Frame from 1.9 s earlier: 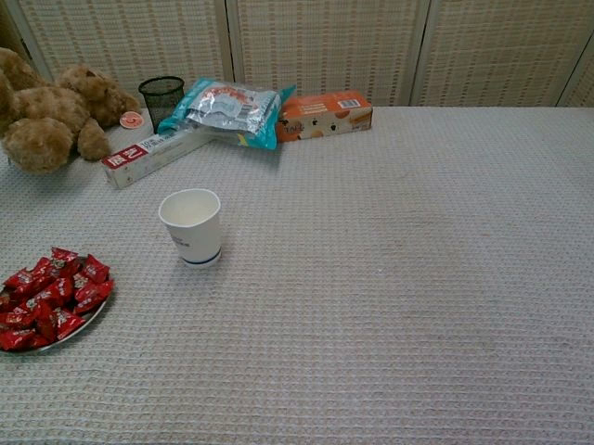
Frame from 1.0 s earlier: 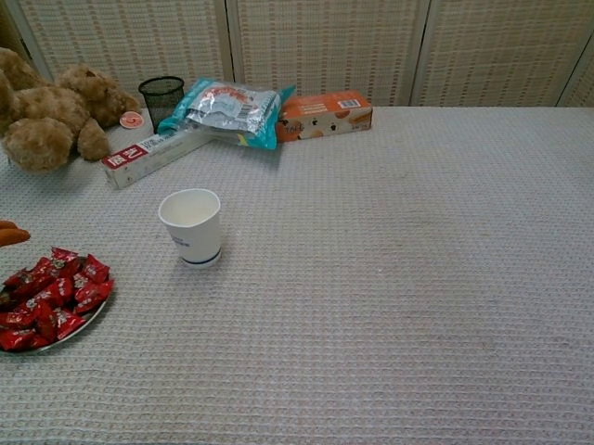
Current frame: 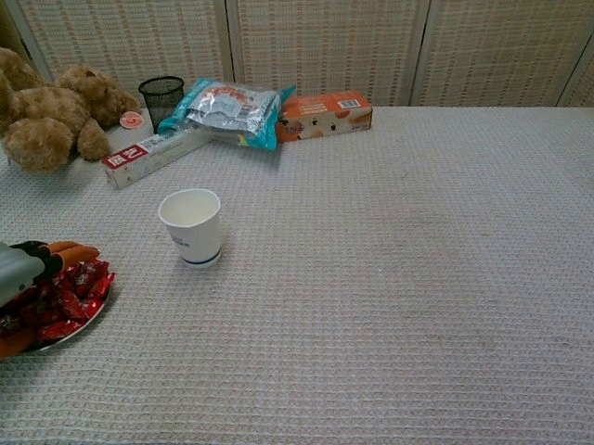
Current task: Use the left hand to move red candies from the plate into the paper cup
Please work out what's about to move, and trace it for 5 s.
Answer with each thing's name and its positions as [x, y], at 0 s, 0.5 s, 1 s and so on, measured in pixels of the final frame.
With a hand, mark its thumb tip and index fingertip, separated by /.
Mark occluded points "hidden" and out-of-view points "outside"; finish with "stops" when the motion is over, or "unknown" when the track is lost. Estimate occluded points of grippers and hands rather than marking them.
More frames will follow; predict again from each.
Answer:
red wrapped candy: [64, 288] [62, 297] [60, 305] [58, 306] [60, 290] [70, 233] [132, 183] [166, 193] hidden hidden hidden
red wrapped candy: [65, 275] [60, 280] [55, 284] [54, 283] [57, 278] stops
left robot hand: [34, 335]/[99, 254] [48, 328]/[91, 273] [51, 327]/[81, 286] [52, 322]/[71, 290] [56, 302]/[70, 279] [71, 242]/[77, 226] [133, 192]/[138, 177] [166, 200]/[173, 188] [176, 192]/[198, 170] [89, 275]/[137, 196] [68, 335]/[122, 250]

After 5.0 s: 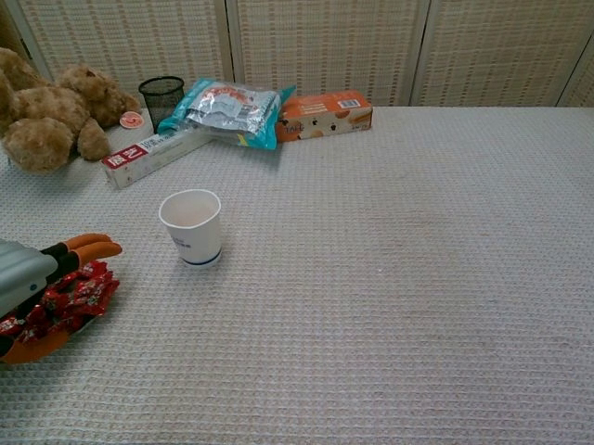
red wrapped candy: [92, 271] [84, 280] [58, 299] [52, 302] [48, 303] [53, 277] [86, 197] [182, 174] hidden hidden hidden
red wrapped candy: [59, 279] [59, 282] [48, 286] [54, 278] [54, 278] stops
left robot hand: [68, 335]/[122, 250] [65, 329]/[108, 272] [63, 328]/[80, 295] [49, 332]/[73, 294] [51, 326]/[67, 293] [71, 287]/[70, 275] [109, 205]/[105, 197] [201, 182]/[199, 175] [200, 199]/[226, 169] [90, 266]/[131, 201] [11, 321]/[63, 237]

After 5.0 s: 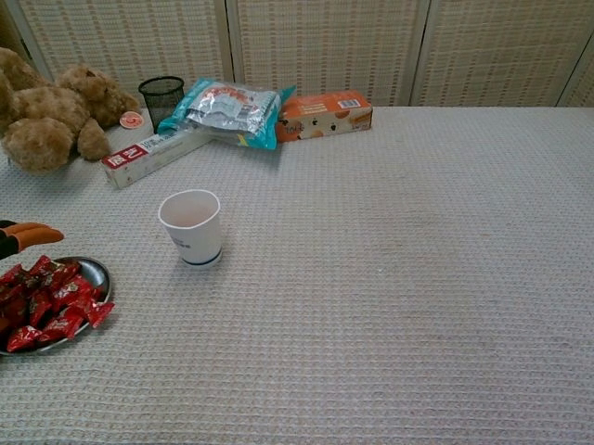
red wrapped candy: [16, 279] [12, 291] [11, 301] [9, 300] [7, 301] [14, 265] [60, 213] [145, 174] [180, 187] [175, 224] [181, 273]
red wrapped candy: [58, 274] [54, 280] [32, 294] [25, 297] [22, 299] [30, 260] [76, 207] [158, 169] [192, 184] [199, 195] hidden
left robot hand: [11, 321]/[63, 237] [24, 324]/[75, 266] [28, 320]/[50, 300] [34, 314]/[40, 309] [32, 311]/[36, 306] [48, 271]/[51, 265] [96, 219]/[99, 214] [176, 182]/[179, 178] [207, 194]/[210, 190] [205, 199]/[213, 193] [202, 199]/[221, 188]

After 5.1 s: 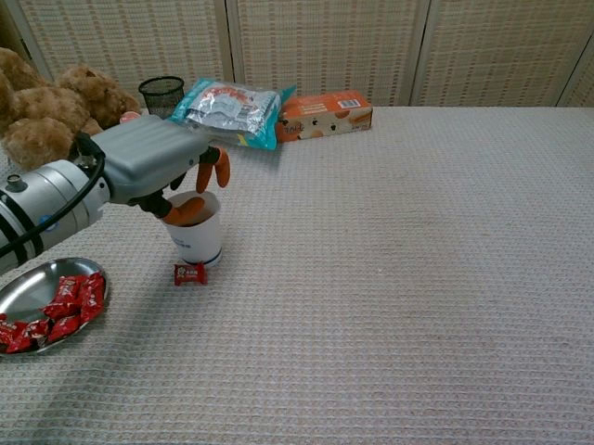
left robot hand: [202, 200]/[224, 186] [135, 211]/[183, 135] [0, 292]/[2, 212] outside outside outside outside outside outside outside outside

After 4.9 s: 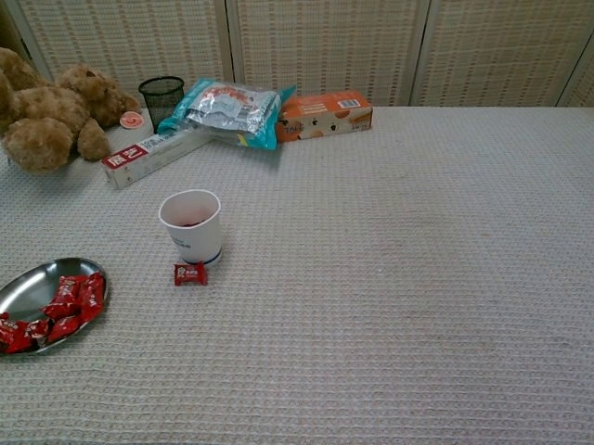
red wrapped candy: hidden hidden hidden [93, 192] [163, 184] [171, 197] [176, 198] [178, 199] [216, 234] [221, 277] [221, 277]
red wrapped candy: hidden hidden hidden [118, 193] [183, 187] [190, 199] [193, 205] [192, 212] [192, 222] [200, 222] hidden
left robot hand: outside outside outside [120, 199]/[124, 191] [184, 193]/[189, 184] [192, 204]/[197, 195] [196, 209]/[219, 178] [192, 213]/[231, 161] [176, 213]/[220, 157] [178, 197]/[226, 134] [159, 299]/[239, 231]

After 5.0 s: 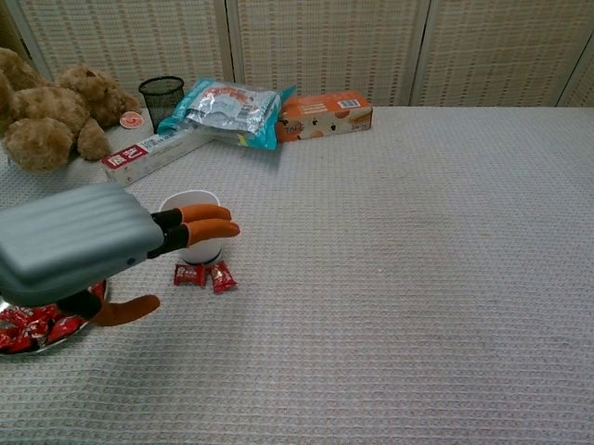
red wrapped candy: [190, 274] [190, 274] [190, 274] [190, 274] [190, 275] [187, 283] [165, 287] stops
red wrapped candy: [221, 277] [221, 277] [221, 277] [221, 277] [219, 283] [208, 296] [195, 303] [193, 304] [190, 252] [185, 170] [184, 202]
left robot hand: [159, 299]/[239, 231] [155, 314]/[228, 260] [174, 305]/[243, 258] [172, 296]/[233, 255] [180, 300]/[229, 269] [179, 303]/[210, 286] [180, 301]/[187, 294] [179, 303]/[184, 295] [174, 256]/[177, 247] [170, 176]/[172, 168] [169, 197]/[193, 173]

